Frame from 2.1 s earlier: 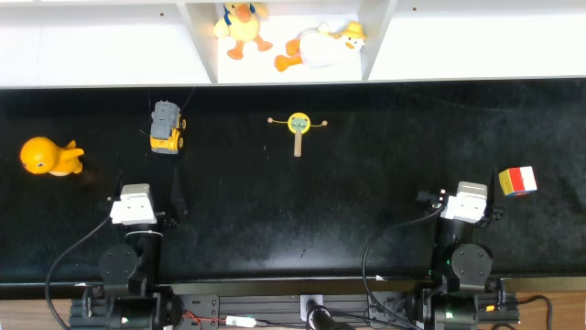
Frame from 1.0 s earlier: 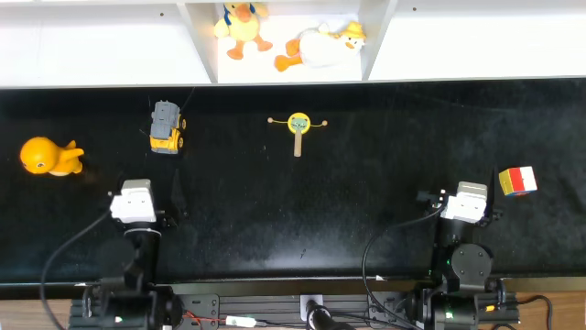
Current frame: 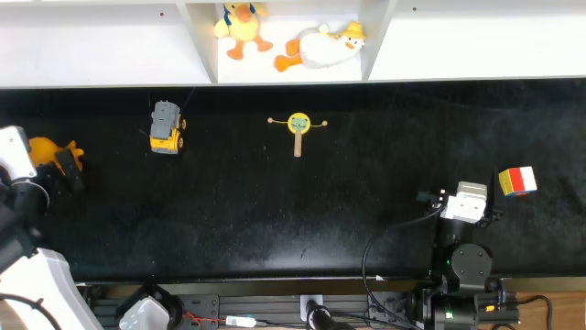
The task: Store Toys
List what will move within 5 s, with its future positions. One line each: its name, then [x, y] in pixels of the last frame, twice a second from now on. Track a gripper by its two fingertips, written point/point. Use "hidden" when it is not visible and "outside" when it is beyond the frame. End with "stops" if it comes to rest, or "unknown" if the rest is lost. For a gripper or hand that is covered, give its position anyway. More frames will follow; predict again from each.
orange dinosaur toy: [50, 157] [50, 157] [50, 156] [44, 141] [37, 117] [39, 98] [46, 75] [49, 68] [53, 62] stops
robot's left gripper: [14, 171]/[67, 153] [9, 176]/[60, 162] [19, 164]/[57, 156] [40, 153]/[48, 151] [35, 118]/[41, 116] [29, 108]/[34, 106] [30, 77]/[35, 75] [34, 71]/[41, 69] [43, 64]/[51, 62] [27, 69]/[73, 53] [31, 73]/[77, 57]

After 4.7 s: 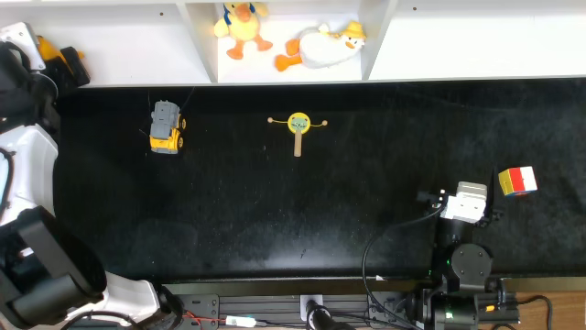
yellow and grey toy truck: [167, 127] [167, 127] [166, 127] [166, 127] [166, 154] [151, 97] [157, 46] stops
robot's left gripper: [26, 66]/[73, 50] [30, 83]/[77, 66] [129, 140]/[174, 136] [151, 133]/[178, 132] [153, 159]/[173, 159] [137, 101]/[160, 101] [142, 49]/[167, 49] [117, 104]/[168, 103] [110, 156]/[164, 151] [130, 170]/[180, 170] [131, 170]/[181, 170]

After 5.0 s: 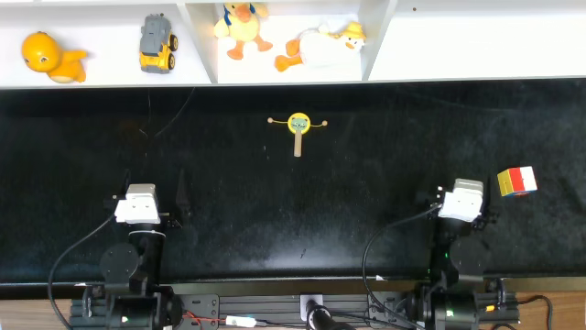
yellow rattle drum: [299, 129] [299, 129] [299, 129] [299, 129] hidden [394, 158] hidden hidden [397, 33] stops
robot's right gripper: [435, 167]/[488, 173] [368, 176]/[414, 169] [284, 161]/[327, 155] [279, 148]/[314, 145] [299, 153]/[301, 152] [393, 181]/[395, 182] [415, 100]/[418, 100] [391, 54]/[414, 51] [390, 113]/[437, 105] [406, 180]/[456, 174] [478, 176]/[522, 178]

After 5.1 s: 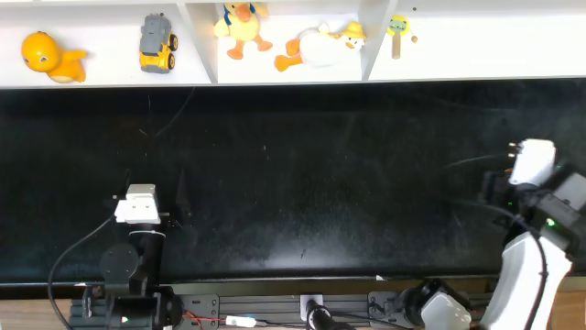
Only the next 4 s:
multicoloured puzzle cube: [517, 182] [517, 182] [515, 180] [517, 150] [518, 78] [512, 53] [509, 48] stops
robot's right gripper: [491, 177]/[536, 180] [503, 187]/[550, 188] [502, 182]/[531, 183] [501, 169]/[524, 172] [515, 69]/[541, 70] [498, 45]/[548, 49] [449, 118]/[500, 122] [410, 166]/[460, 166] [416, 163]/[469, 165]

